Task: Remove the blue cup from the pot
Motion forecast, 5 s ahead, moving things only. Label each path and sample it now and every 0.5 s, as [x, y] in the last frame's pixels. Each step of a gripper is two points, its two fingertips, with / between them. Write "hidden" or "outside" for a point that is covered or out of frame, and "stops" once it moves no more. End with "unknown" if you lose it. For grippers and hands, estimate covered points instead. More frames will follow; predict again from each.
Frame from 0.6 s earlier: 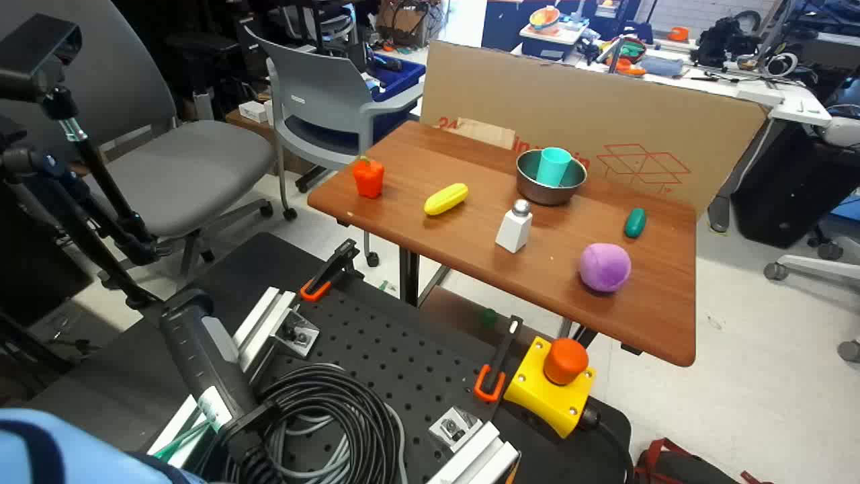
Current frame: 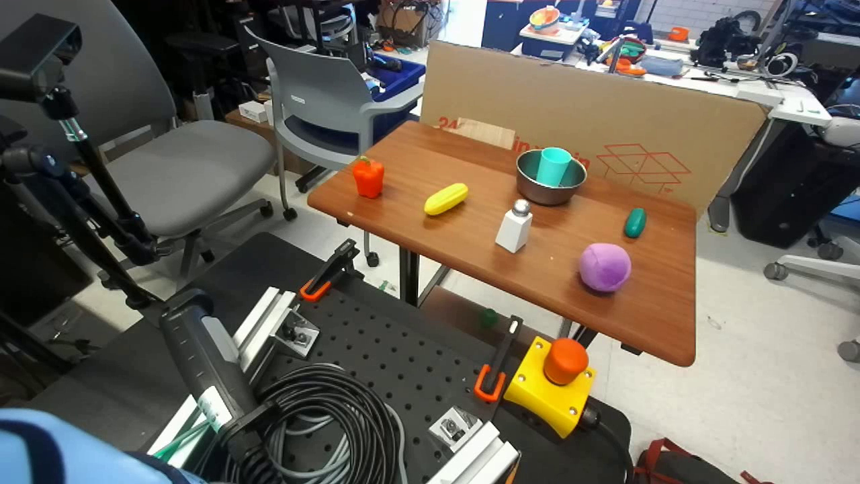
gripper: outside outside outside [547, 13]/[460, 4] [581, 79]/[510, 71] [611, 108]/[546, 98] [632, 131]/[572, 120] [624, 149]/[569, 138] [607, 162]/[556, 151] [587, 171]/[550, 164] [568, 178]/[561, 176]

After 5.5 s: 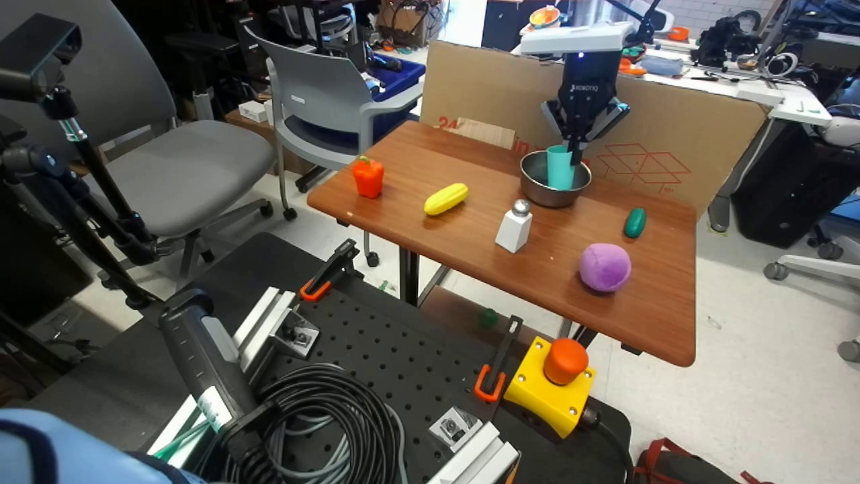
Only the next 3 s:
teal blue cup: [560, 168] [536, 124] [480, 98] [452, 124] [448, 146] stops
gripper: [573, 166]/[571, 165] [559, 110]/[557, 109] [485, 92]/[484, 91] [459, 128]/[457, 127] [457, 145]/[456, 144] [464, 145]/[446, 136] [471, 125]/[434, 108]

